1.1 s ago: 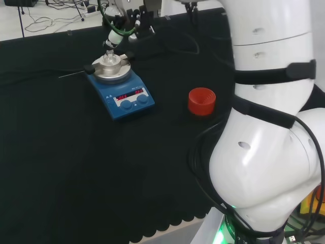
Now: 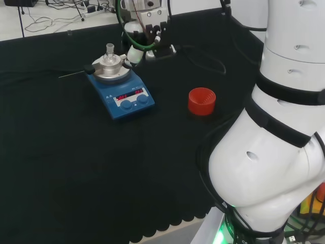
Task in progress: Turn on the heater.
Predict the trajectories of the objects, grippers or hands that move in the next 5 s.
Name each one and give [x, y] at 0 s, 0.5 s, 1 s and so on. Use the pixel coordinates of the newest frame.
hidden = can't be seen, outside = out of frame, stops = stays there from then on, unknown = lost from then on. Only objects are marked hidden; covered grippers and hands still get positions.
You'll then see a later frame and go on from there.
robot's hand: [126, 57] [139, 77] [140, 86] [140, 95] [140, 100] [140, 103] [141, 104] [141, 104] [141, 105] stops

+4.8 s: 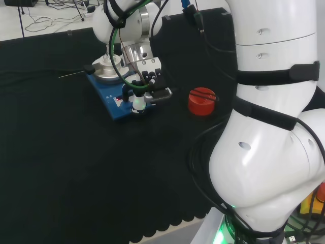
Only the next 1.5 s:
robot's hand: [142, 106] [142, 105] [141, 99] [142, 89]

